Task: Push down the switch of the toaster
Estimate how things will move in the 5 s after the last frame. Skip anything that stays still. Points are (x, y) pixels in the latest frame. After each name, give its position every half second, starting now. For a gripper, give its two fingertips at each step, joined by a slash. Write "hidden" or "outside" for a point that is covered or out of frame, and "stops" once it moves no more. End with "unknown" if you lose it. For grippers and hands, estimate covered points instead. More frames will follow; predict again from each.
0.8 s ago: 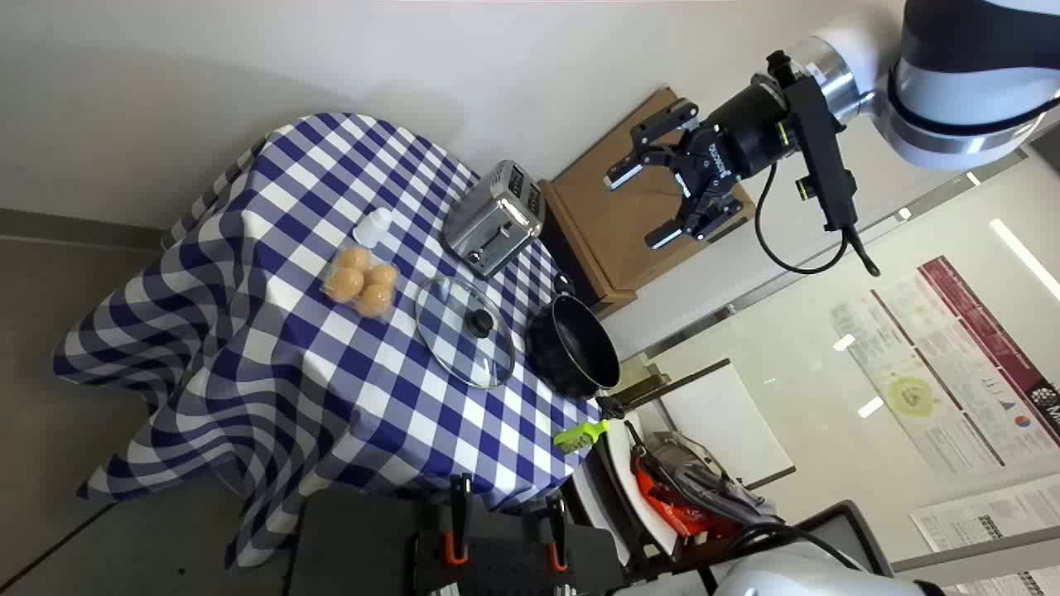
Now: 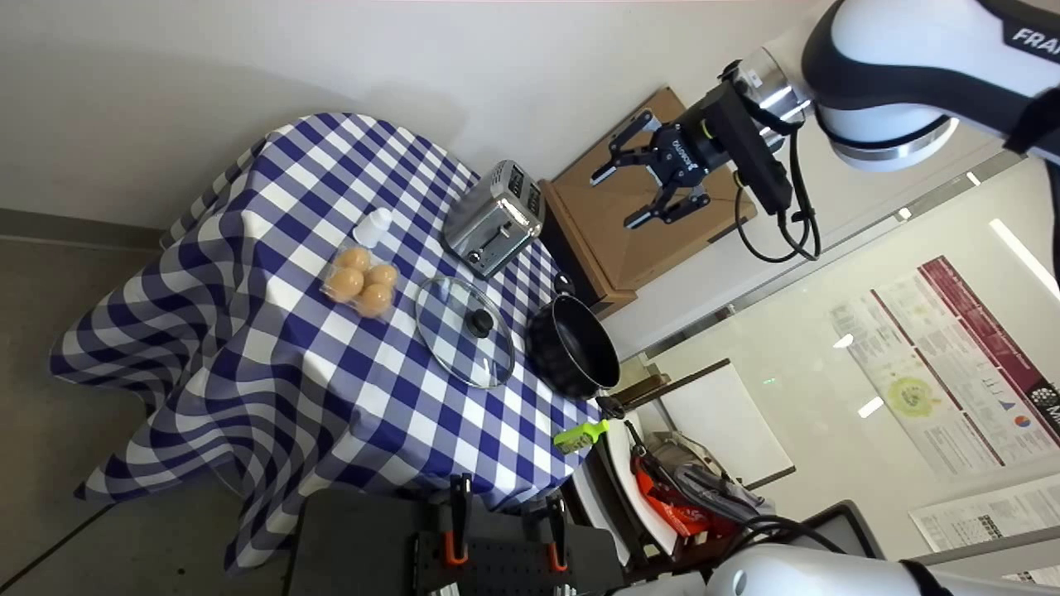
black toaster lever: (505, 230) (505, 230) (505, 230) (505, 230) (504, 231) (499, 235) (489, 243) stops
gripper: (626, 222)/(594, 183) (585, 214)/(576, 206) (563, 202)/(563, 201) (542, 208)/(542, 208) (522, 219)/(522, 219) (497, 221)/(497, 221) (482, 237)/(481, 237) (475, 242)/(474, 242) (475, 240)/(474, 240) (505, 239)/(505, 239) (574, 271)/(573, 271)

